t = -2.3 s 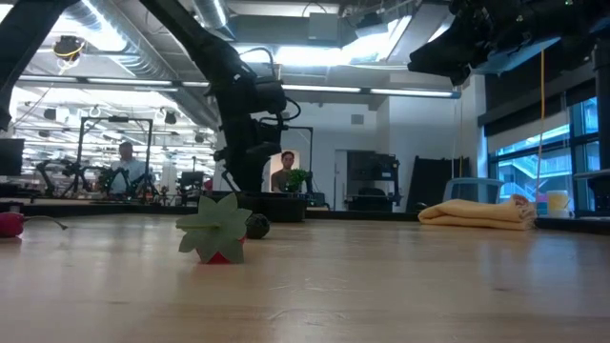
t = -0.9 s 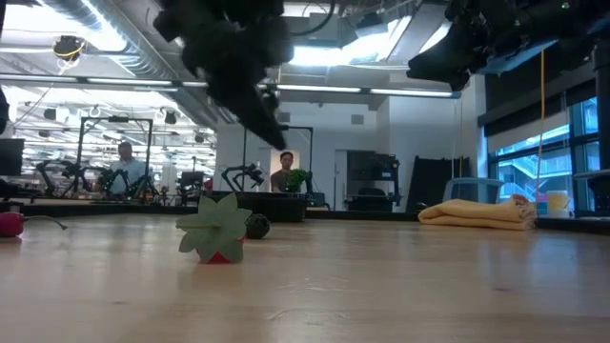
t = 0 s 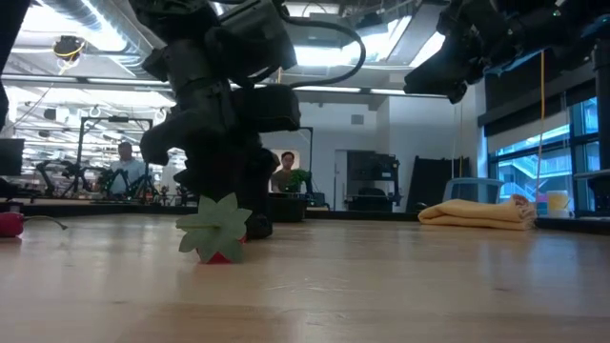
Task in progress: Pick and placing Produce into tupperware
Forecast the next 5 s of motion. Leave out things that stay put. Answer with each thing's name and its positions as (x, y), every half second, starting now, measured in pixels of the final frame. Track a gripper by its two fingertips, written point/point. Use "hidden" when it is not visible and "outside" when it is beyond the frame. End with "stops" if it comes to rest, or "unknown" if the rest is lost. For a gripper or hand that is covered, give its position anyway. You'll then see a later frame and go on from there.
dark blackberry: (255, 227) (255, 227) (264, 212) (285, 159) (291, 156) (288, 187) hidden hidden hidden hidden hidden
robot's left gripper: (264, 235)/(246, 240) (261, 236)/(252, 240) (266, 222)/(261, 225) (293, 144)/(296, 143) (287, 161)/(292, 160) (284, 193)/(290, 193) (284, 194)/(290, 194) (285, 162)/(294, 161) (286, 55)/(285, 38) (262, 54)/(231, 36) (264, 68)/(209, 54)

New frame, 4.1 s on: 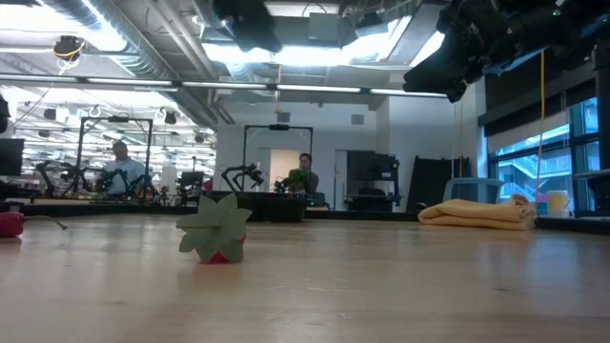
strawberry with green leaves: (216, 230) (216, 230) (216, 230) (216, 230) (219, 230) (222, 230) (228, 230) (231, 228) (268, 148) (261, 137) hidden
robot's left gripper: (276, 48)/(268, 27) (258, 64)/(221, 46) (263, 86)/(206, 76) (255, 165)/(187, 164) (249, 229)/(179, 234) (253, 243)/(183, 249) (251, 243)/(191, 248) (247, 238)/(205, 241) (294, 132)/(284, 129) (260, 143)/(265, 141) (238, 181)/(245, 180)
robot's right gripper: (404, 81)/(402, 90) (403, 79)/(402, 88) (404, 79)/(402, 89) (404, 81)/(404, 92) (409, 90)/(408, 100) stops

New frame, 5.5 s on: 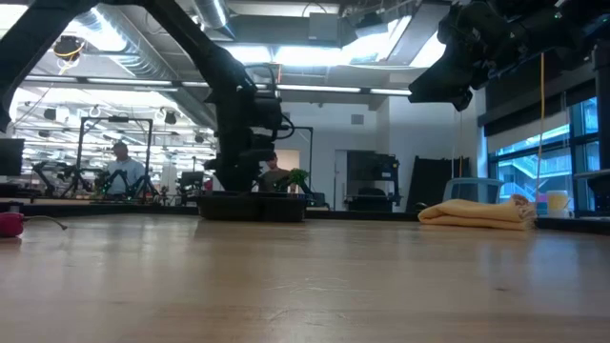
red cherry with stem: (10, 225) (10, 225) (10, 225) (10, 225) (10, 225) (10, 225) (10, 225) (12, 225) (69, 193) (161, 139) (236, 101)
robot's left gripper: (237, 203)/(244, 204) (239, 203)/(249, 202) (243, 121)/(253, 115) (190, 77)/(192, 63) (136, 125)/(117, 112) (88, 175)/(60, 168) (75, 204)/(45, 201) (61, 235)/(33, 238) (52, 237)/(51, 237) (107, 191)/(107, 191) (281, 83)/(281, 83)

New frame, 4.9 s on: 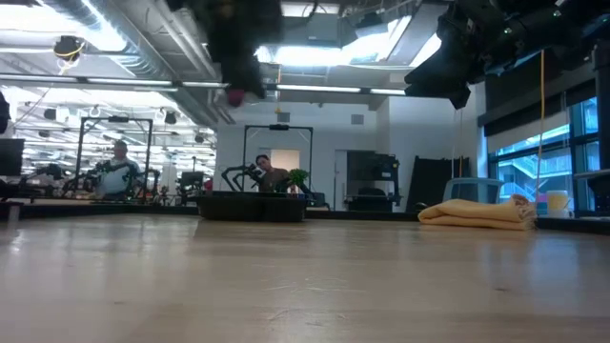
red cherry with stem: (235, 96) (237, 122) (239, 147) (241, 172) (221, 181) (210, 186) hidden hidden hidden hidden hidden
robot's left gripper: (263, 95)/(263, 95) (283, 87)/(283, 87) (276, 123)/(276, 123) (250, 165)/(250, 165) (239, 178)/(239, 178) (234, 185)/(234, 185) (236, 183)/(236, 183) (246, 166)/(255, 163) (276, 54)/(277, 42) (221, 23)/(214, 4) (93, 59)/(64, 24)
robot's right gripper: (405, 83)/(405, 94) (414, 99)/(413, 108) (414, 100)/(413, 109) (411, 102)/(411, 110) (409, 99)/(410, 106) (409, 97)/(409, 105) (409, 97)/(409, 105) (409, 98)/(409, 105) (409, 98)/(409, 105) (407, 96)/(408, 105) (404, 89)/(406, 100)

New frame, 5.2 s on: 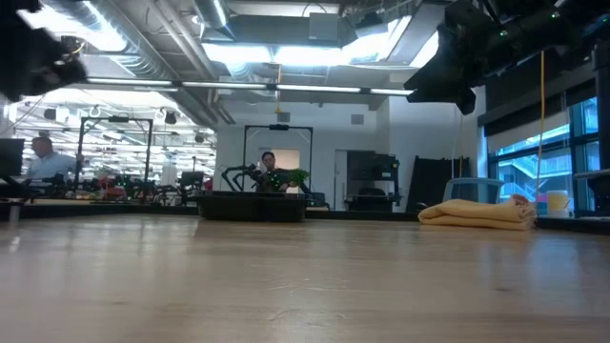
small red berry: hidden hidden hidden hidden hidden hidden hidden (3, 191) (183, 132) hidden hidden
robot's left gripper: (8, 98)/outside outside outside outside outside outside outside outside (205, 125)/(205, 124) (234, 153)/(235, 153) (237, 192)/(239, 192)
robot's right gripper: (404, 89)/(406, 101) (405, 91)/(407, 102) (406, 93)/(408, 104) (406, 93)/(408, 104) (406, 93)/(408, 104) (406, 94)/(408, 104) (408, 96)/(410, 107) (410, 101)/(412, 111) (410, 101)/(413, 111) (408, 97)/(410, 107) (408, 97)/(410, 107)

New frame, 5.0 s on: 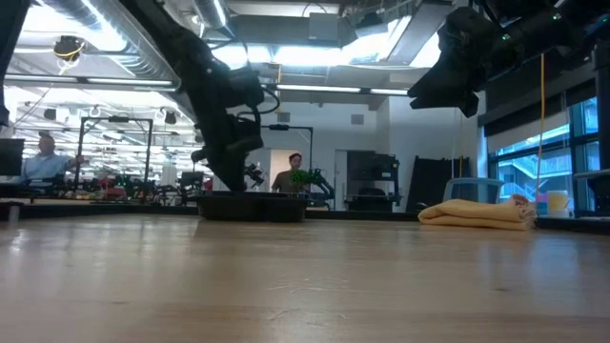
small dark berry: hidden hidden hidden hidden hidden hidden hidden hidden hidden (19, 219) (276, 83)
robot's left gripper: (237, 192)/(239, 192) (247, 187)/(250, 187) (245, 176)/(253, 176) (228, 87)/(218, 69) (126, 19)/outside (37, 134)/outside outside outside outside (31, 225)/outside (280, 90)/(282, 85)
robot's right gripper: (408, 97)/(410, 107) (409, 98)/(410, 108) (409, 98)/(410, 108) (408, 98)/(410, 108) (409, 99)/(411, 109) (410, 101)/(412, 111) (411, 103)/(413, 113) (416, 110)/(418, 119) (422, 118)/(423, 126) stops

